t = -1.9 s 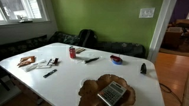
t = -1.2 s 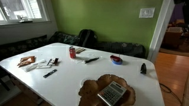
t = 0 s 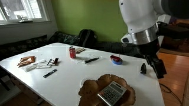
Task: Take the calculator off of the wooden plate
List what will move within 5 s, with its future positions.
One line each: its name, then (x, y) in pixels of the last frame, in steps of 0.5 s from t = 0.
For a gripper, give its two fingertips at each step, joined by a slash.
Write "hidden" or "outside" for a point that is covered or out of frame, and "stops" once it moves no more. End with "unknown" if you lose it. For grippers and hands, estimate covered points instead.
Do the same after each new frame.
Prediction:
silver calculator: (112, 93) (112, 93) (112, 93) (112, 93) (112, 93) (112, 93) (112, 93) (112, 93) (112, 93) (112, 93) (107, 92)
gripper: (150, 64)/(159, 76) (129, 77)/(140, 89) (120, 79)/(131, 91) (116, 86)/(132, 97) (123, 84)/(140, 92) (121, 75)/(136, 84) (118, 80)/(133, 89) (114, 84)/(128, 94) (111, 86)/(124, 97) (108, 87)/(121, 99) (103, 84)/(115, 95)

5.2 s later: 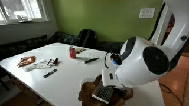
silver calculator: (104, 91) (99, 90) (99, 89) stops
wooden plate: (105, 94) (101, 93) (100, 92) stops
gripper: (102, 82)/(112, 92) (102, 82)/(106, 87) (99, 80)/(99, 80) (100, 72)/(101, 74) (109, 61)/(113, 70) (109, 57)/(112, 68) (113, 55)/(112, 65) (114, 60)/(109, 68) (110, 67)/(103, 72) (104, 71)/(98, 74) (107, 73)/(103, 75)

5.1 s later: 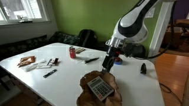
silver calculator: (100, 88) (100, 88) (100, 88) (100, 88) (100, 88) (100, 88) (100, 88) (100, 88) (100, 87) (96, 85) (93, 79)
wooden plate: (99, 92) (99, 92) (99, 92) (99, 92) (99, 92) (99, 92) (100, 92) (102, 92) (105, 91) stops
gripper: (107, 72)/(103, 74) (105, 71)/(102, 72) (109, 67)/(107, 65) (108, 70)/(107, 68) (107, 74)/(106, 74) (103, 73)/(101, 73) (103, 77)/(102, 77) (99, 79)/(98, 80) (96, 81)/(94, 81) (93, 81)/(92, 80) (90, 72)/(90, 70)

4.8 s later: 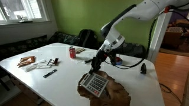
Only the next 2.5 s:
silver calculator: (94, 84) (90, 72) (87, 59) (83, 55) (79, 64) (77, 70)
gripper: (91, 75)/(91, 74) (90, 64)/(89, 63) (89, 53)/(89, 53) (87, 50)/(87, 49) (85, 59)/(84, 58) (83, 61)/(81, 60)

